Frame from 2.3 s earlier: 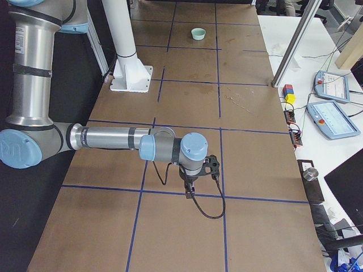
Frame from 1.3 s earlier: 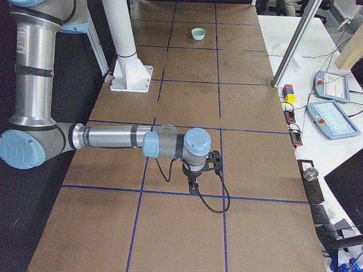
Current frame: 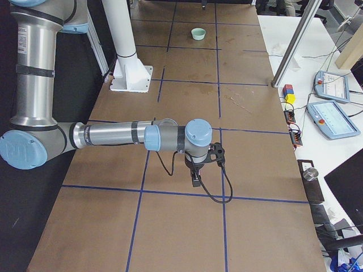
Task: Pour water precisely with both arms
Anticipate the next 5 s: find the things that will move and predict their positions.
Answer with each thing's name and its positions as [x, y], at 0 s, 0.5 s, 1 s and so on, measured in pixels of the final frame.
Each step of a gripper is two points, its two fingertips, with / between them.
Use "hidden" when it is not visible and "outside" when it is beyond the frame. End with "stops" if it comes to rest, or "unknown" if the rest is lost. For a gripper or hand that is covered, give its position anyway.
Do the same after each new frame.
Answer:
light green bowl: [199, 34] [199, 34] [199, 34] [199, 35] [199, 35] [202, 41] [203, 49] [201, 59] [199, 70] [198, 78] [198, 78]
robot's left gripper: [207, 6]/[205, 11] [202, 22]/[202, 26] [199, 29]/[199, 33] [198, 33]/[198, 34] [199, 34]/[199, 34] [204, 35]/[204, 35] [202, 51]/[202, 51] [201, 67]/[201, 67] [198, 75]/[198, 75] [197, 74]/[198, 76] [198, 67]/[200, 72]

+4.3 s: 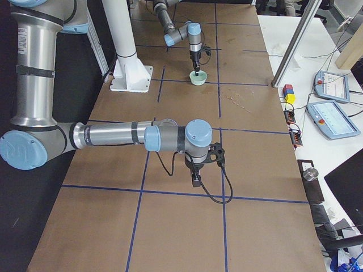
robot's left gripper: [197, 75]/[198, 76] [198, 70]/[200, 75] [200, 58]/[201, 64] [201, 44]/[200, 50] [202, 39]/[201, 45] stops
robot's right gripper: [192, 163]/[195, 183] [192, 163]/[195, 182] [194, 162]/[198, 181] [194, 161]/[198, 180] [201, 143]/[203, 161] [197, 129]/[198, 145] [189, 130]/[189, 145] [188, 139]/[189, 154] [188, 146]/[188, 160] [191, 151]/[191, 165] [193, 149]/[193, 163]

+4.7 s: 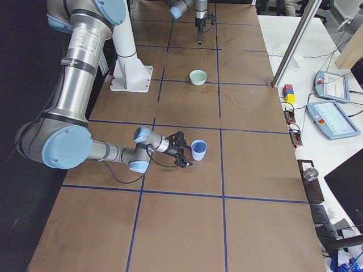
light blue cup: [199, 150] [199, 150] [199, 150] [199, 150] [199, 150] [199, 150] [199, 150] [199, 150] [200, 147] [203, 137] [205, 125]
robot's right gripper: [192, 150]/[192, 165] [194, 149]/[194, 163] [195, 148]/[196, 162] [196, 147]/[197, 161] [197, 146]/[197, 160] [197, 146]/[198, 160] [199, 145]/[200, 160] [201, 143]/[202, 157] [202, 144]/[203, 157] [204, 139]/[205, 150] [207, 121]/[210, 131]

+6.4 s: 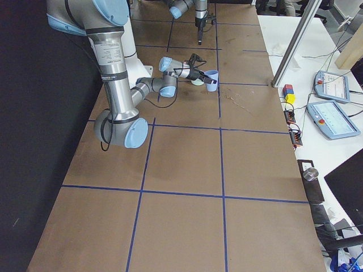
light blue cup: [212, 80] [209, 77] [208, 74] stops
robot's right gripper: [211, 78]/[216, 82] [208, 76]/[213, 77] [208, 75]/[213, 74] [209, 76]/[213, 73] [207, 75]/[212, 70] stops

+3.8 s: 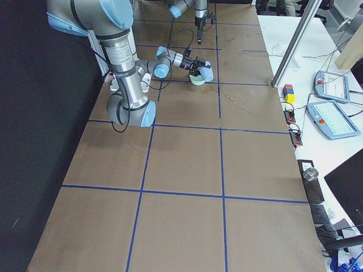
light blue cup: [206, 72] [206, 72] [206, 72] [206, 72] [206, 70] [206, 69] [206, 66] [205, 66] [206, 73] [206, 81] [204, 98]
robot's right gripper: [206, 76]/[211, 68] [206, 76]/[211, 68] [206, 76]/[211, 68] [206, 76]/[211, 68] [206, 75]/[211, 68] [206, 73]/[211, 66] [205, 68]/[210, 63] [205, 61]/[210, 63] [206, 61]/[210, 67] [208, 72]/[210, 80] [207, 91]/[207, 100]

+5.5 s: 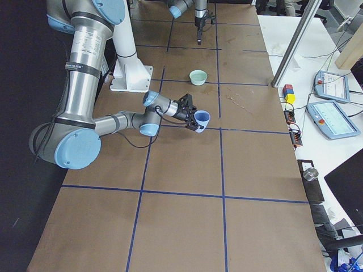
light blue cup: [201, 121] [203, 144] [204, 150] [204, 156] [204, 157] [203, 158] [203, 158] stops
robot's right gripper: [203, 117]/[204, 128] [205, 140]/[206, 151] [208, 145]/[208, 157] [206, 152]/[207, 164] [206, 152]/[207, 165] [206, 152]/[207, 164] [205, 150]/[206, 165] [202, 154]/[204, 169] [197, 153]/[199, 169] [188, 157]/[190, 174] [176, 163]/[179, 180]

